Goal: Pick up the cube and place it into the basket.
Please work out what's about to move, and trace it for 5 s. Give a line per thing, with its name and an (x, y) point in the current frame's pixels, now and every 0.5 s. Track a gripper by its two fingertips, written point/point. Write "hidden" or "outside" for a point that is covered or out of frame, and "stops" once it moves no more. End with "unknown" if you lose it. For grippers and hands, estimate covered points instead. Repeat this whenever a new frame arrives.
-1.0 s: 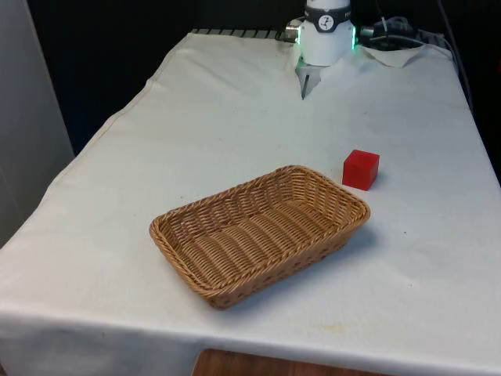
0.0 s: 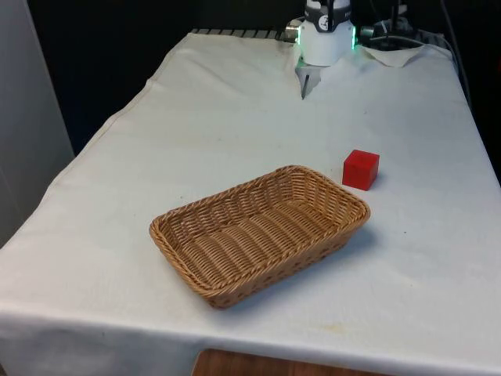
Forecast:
red cube: (361, 170) (361, 170) (361, 170) (361, 170) (361, 170) (361, 170) (361, 170) (364, 171) (367, 161) (362, 157) (357, 155)
black two-finger gripper: (330, 29)/(394, 28) (350, 60)/(413, 61) (352, 86)/(413, 89) (348, 108)/(406, 115) (344, 130)/(399, 140) (342, 147)/(392, 159) (343, 163)/(387, 175) (348, 169)/(381, 177) (350, 159)/(383, 169) (345, 155)/(379, 166) (339, 152)/(374, 164)

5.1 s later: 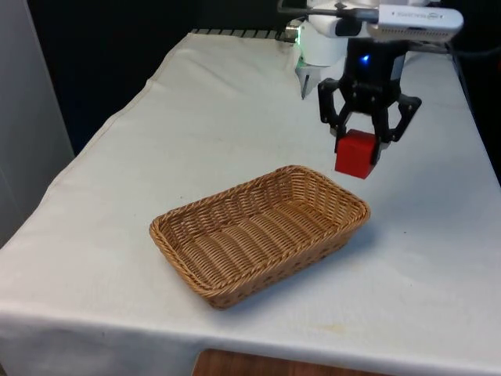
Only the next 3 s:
red cube: (355, 154) (326, 171) (286, 182) (265, 201) (267, 214) (265, 222) (265, 226)
black two-finger gripper: (337, 152)/(373, 164) (308, 167)/(345, 180) (268, 177)/(304, 192) (248, 195)/(280, 211) (250, 208)/(283, 224) (243, 209)/(288, 229) (239, 193)/(292, 214)

